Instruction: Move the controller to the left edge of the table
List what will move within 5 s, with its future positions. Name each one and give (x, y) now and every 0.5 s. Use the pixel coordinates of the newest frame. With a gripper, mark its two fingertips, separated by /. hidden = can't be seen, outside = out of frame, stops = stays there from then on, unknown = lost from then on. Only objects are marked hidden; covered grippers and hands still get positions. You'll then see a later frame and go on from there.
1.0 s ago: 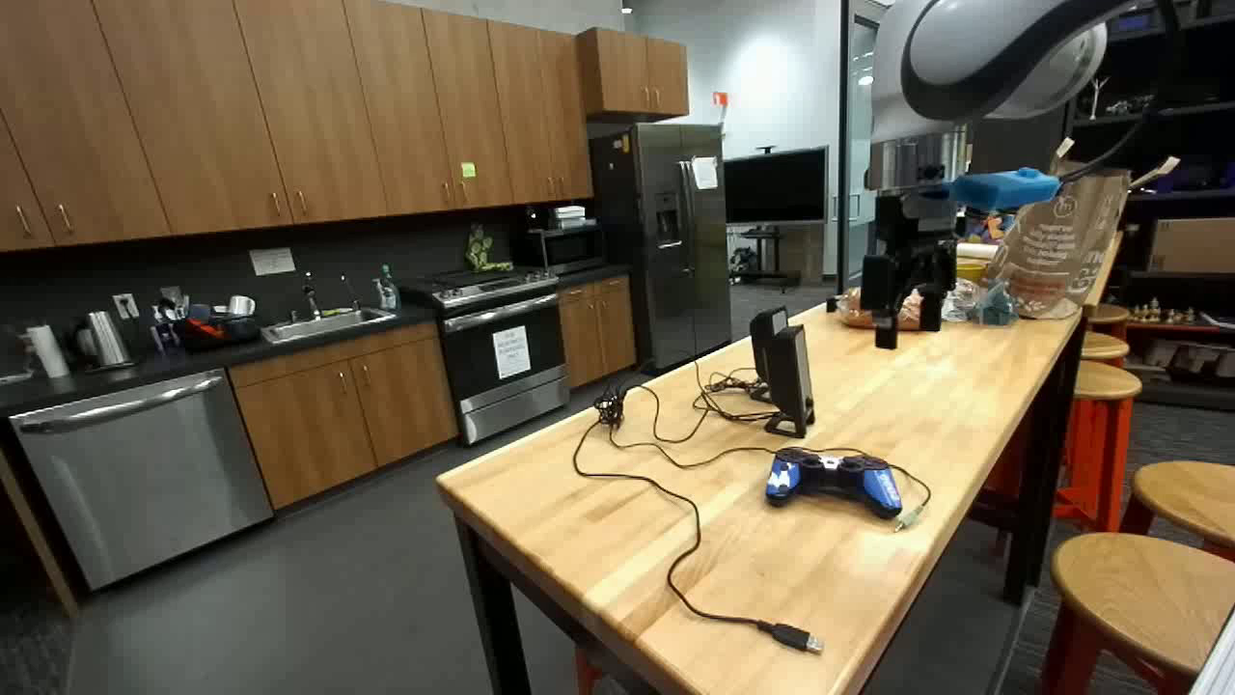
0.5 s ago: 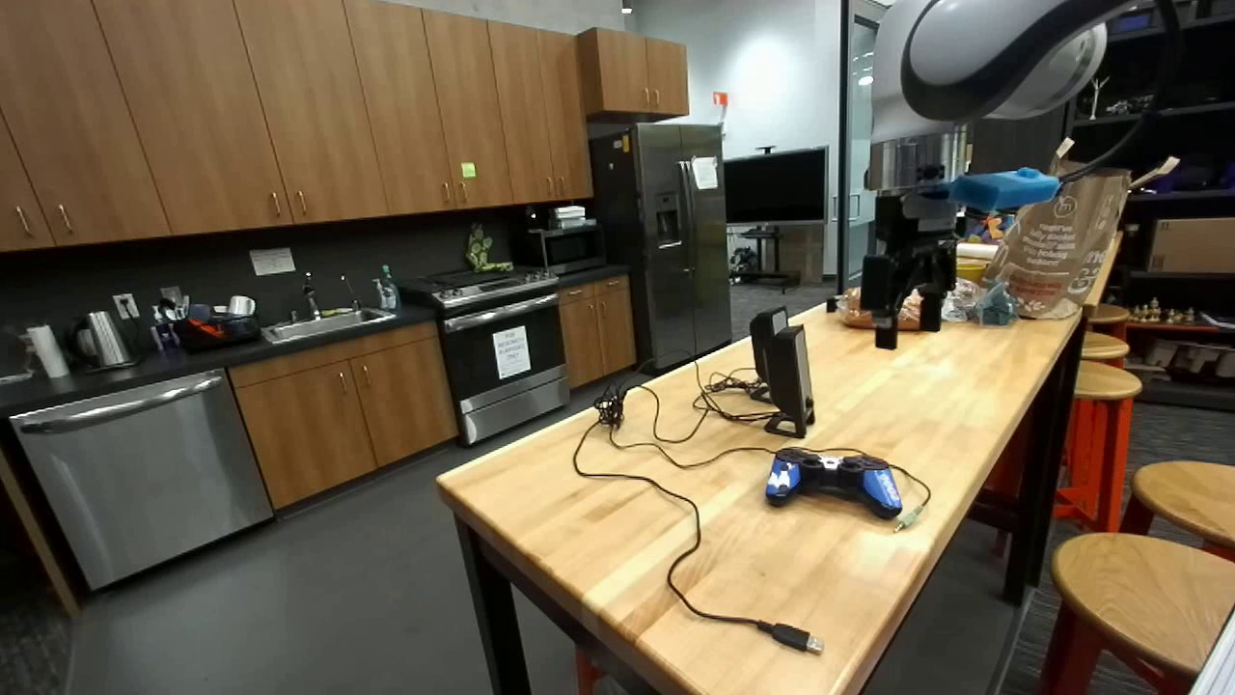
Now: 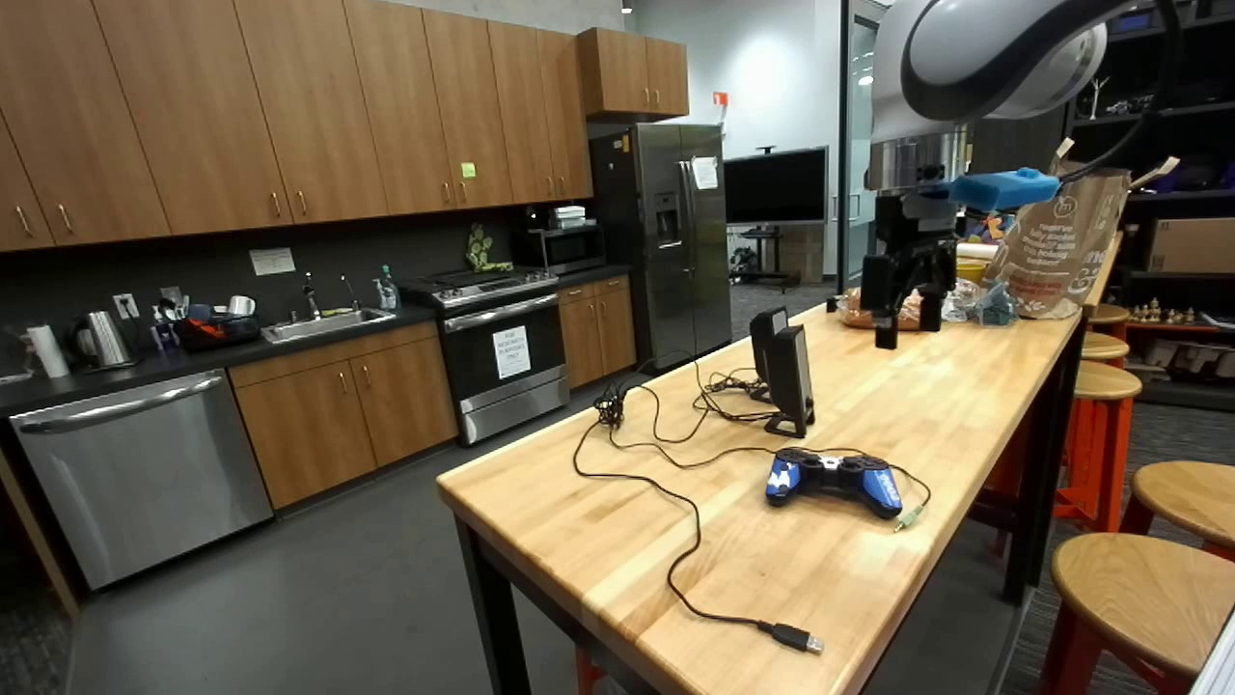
blue and black game controller: (834, 479) (834, 479) (834, 479) (834, 479) (834, 479) (834, 479) (834, 479) (834, 479) (835, 479) (829, 476) (807, 459)
gripper: (927, 334)/(887, 351) (918, 336)/(889, 357) (894, 350)/(883, 378) (865, 384)/(864, 415) (847, 411)/(850, 441) (843, 431)/(847, 463) (842, 450)/(848, 482) (836, 457)/(842, 489) (832, 473)/(837, 496) (826, 472)/(831, 494) (806, 455)/(811, 476)

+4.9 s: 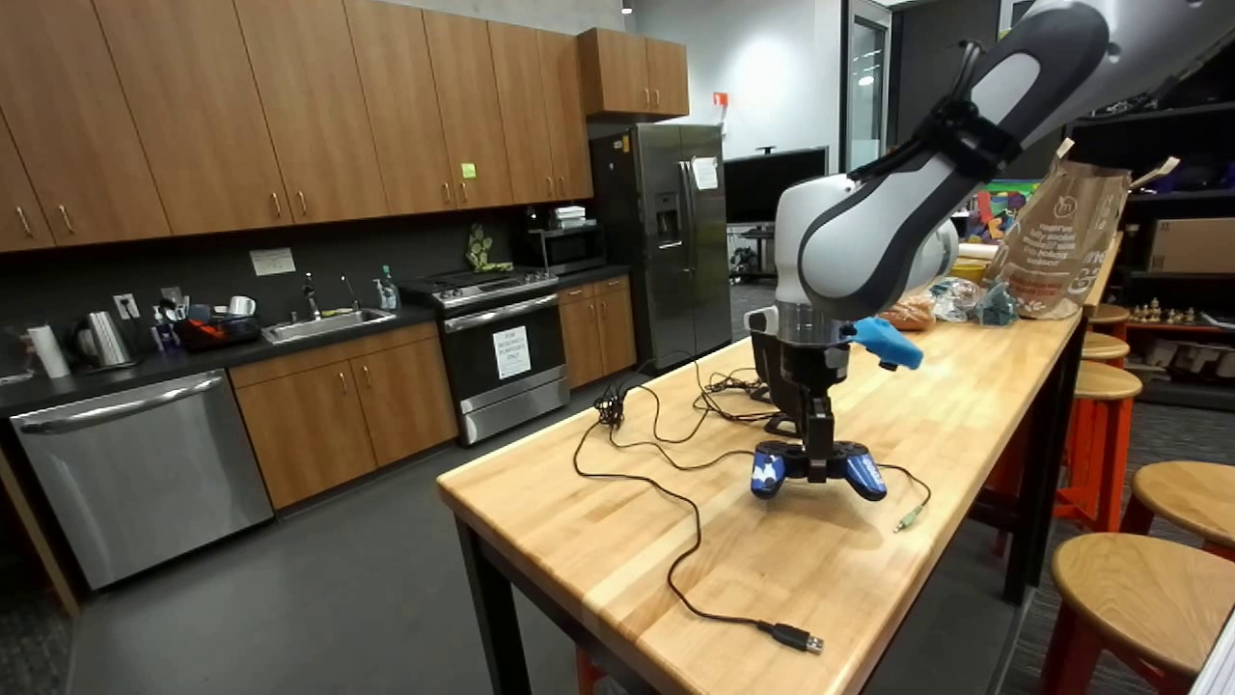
blue and black game controller: (816, 465) (780, 444) (723, 437) (671, 445) (625, 468) (601, 494) (602, 513) stops
gripper: (811, 461)/(817, 482) (782, 438)/(781, 459) (732, 431)/(722, 452) (688, 439)/(667, 459) (645, 458)/(617, 476) (622, 481)/(588, 500) (625, 504)/(591, 523) (629, 499)/(591, 520) (640, 479)/(587, 506) (659, 446)/(610, 476) (704, 418)/(662, 449)

